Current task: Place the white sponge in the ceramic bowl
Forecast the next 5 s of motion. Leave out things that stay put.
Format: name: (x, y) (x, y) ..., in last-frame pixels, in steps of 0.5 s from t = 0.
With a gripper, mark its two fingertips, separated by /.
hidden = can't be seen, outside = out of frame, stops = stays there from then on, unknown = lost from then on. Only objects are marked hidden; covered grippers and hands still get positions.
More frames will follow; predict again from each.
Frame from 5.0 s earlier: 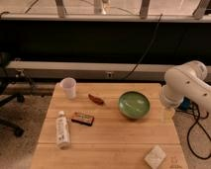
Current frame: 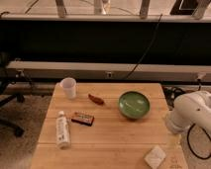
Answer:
robot's right gripper: (169, 148)/(159, 122) (169, 150)/(159, 124) (168, 152)/(159, 127) (168, 154)/(159, 129) (167, 156)/(158, 131) (167, 158)/(158, 133) (166, 167)/(155, 141) outside/(152, 146) (159, 164)/(154, 154) outside/(151, 146) outside/(150, 141)

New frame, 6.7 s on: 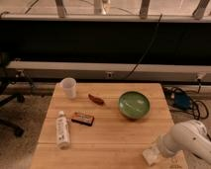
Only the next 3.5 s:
white sponge: (153, 155) (154, 150) (153, 139) (149, 123) (145, 109) (141, 104) (139, 103) (135, 104)
robot's right gripper: (154, 156)/(152, 151) (154, 150)/(153, 148) (154, 141)/(153, 140) (151, 123)/(150, 122) (147, 108)/(146, 106) (142, 107)/(138, 100) (144, 110)/(133, 93) (145, 110)/(136, 95)

